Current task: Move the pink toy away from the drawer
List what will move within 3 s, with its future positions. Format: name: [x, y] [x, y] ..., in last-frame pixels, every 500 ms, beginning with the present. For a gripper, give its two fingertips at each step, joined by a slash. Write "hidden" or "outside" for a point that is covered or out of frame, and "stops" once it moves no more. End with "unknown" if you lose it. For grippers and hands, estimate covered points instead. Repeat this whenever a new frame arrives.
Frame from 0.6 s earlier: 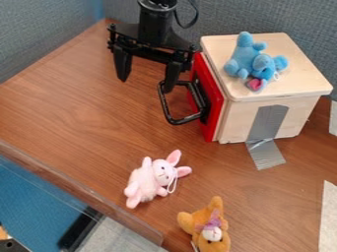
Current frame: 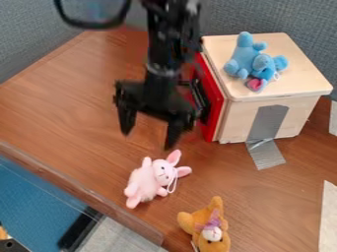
pink plush rabbit: [153, 178] [152, 179] [147, 170] [137, 147] [78, 113] [44, 102] [23, 95]
black robot gripper: [126, 135]/[168, 149] [128, 161]/[168, 177] [126, 169]/[158, 182] [118, 150]/[134, 155] [62, 116]/[73, 118] [26, 105]/[37, 107] [5, 98]/[16, 100]

